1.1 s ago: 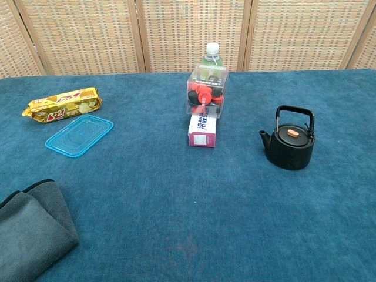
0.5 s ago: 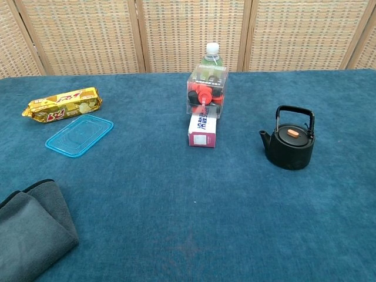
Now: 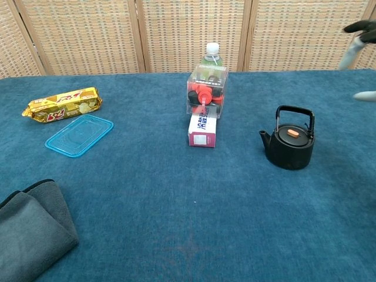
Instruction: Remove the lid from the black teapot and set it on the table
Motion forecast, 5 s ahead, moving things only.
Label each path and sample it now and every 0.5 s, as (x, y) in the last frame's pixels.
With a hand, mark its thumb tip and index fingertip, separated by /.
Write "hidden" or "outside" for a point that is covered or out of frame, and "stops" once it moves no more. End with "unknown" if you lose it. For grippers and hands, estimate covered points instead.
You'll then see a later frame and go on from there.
black teapot lid with orange knob: (293, 136) (293, 136) (293, 136) (293, 136) (293, 136) (294, 135) (297, 132) (298, 118) (295, 158) (288, 196) (286, 197)
white and black robot hand: (354, 96)/(340, 68) (297, 118)/(292, 102) (287, 126)/(284, 115) (289, 133)/(287, 123) (293, 136)/(291, 128) (296, 135)/(295, 130) (300, 132)/(299, 126) (302, 117)/(300, 111) (302, 158)/(297, 150) (298, 193)/(281, 178) (318, 182)/(262, 129)

